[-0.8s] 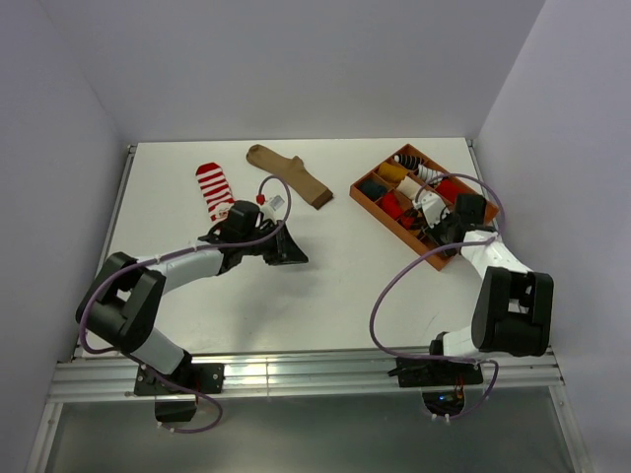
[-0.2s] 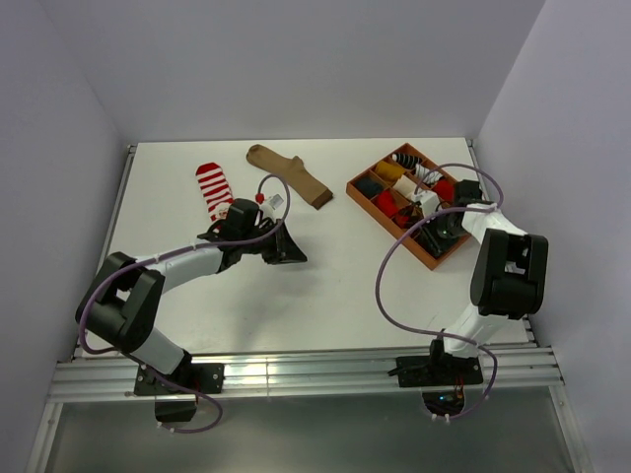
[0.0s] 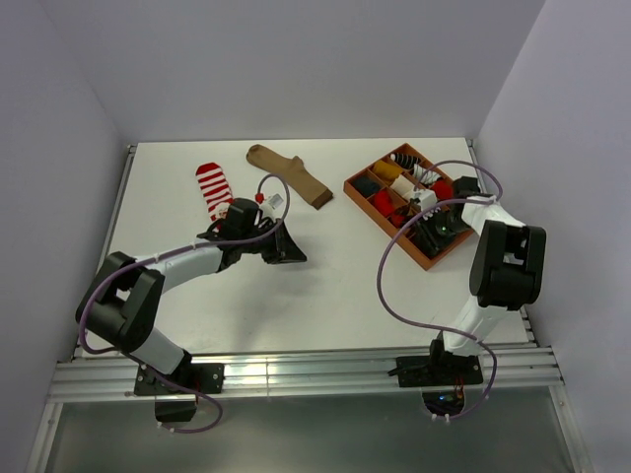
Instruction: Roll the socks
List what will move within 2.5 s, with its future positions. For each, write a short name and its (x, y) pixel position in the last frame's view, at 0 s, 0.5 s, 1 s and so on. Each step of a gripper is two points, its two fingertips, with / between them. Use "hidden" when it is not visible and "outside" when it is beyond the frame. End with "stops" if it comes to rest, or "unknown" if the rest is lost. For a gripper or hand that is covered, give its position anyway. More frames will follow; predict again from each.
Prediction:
robot's right gripper: (421, 253)/(427, 248) (421, 253)/(427, 249) (421, 256)/(432, 249) (422, 247)/(435, 240) (424, 241)/(437, 234) (425, 216)/(449, 204)

